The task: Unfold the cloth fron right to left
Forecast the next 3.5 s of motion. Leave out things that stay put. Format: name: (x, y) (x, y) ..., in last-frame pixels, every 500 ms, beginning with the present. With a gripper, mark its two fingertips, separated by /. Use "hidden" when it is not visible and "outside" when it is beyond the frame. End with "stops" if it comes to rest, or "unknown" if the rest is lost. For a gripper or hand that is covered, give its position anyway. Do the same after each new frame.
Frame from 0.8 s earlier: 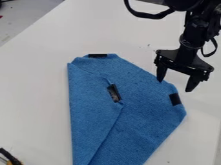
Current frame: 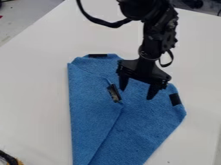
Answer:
blue cloth: (118, 111) (118, 111) (118, 110) (119, 111) (119, 111) (111, 112) (100, 115) (97, 116)
black robot gripper: (123, 91)/(148, 100) (109, 95)/(131, 101) (114, 100)/(120, 99) (114, 95)/(119, 95) (89, 94)/(93, 94) (45, 105)/(49, 105) (22, 111)/(25, 111) (8, 108)/(21, 108)

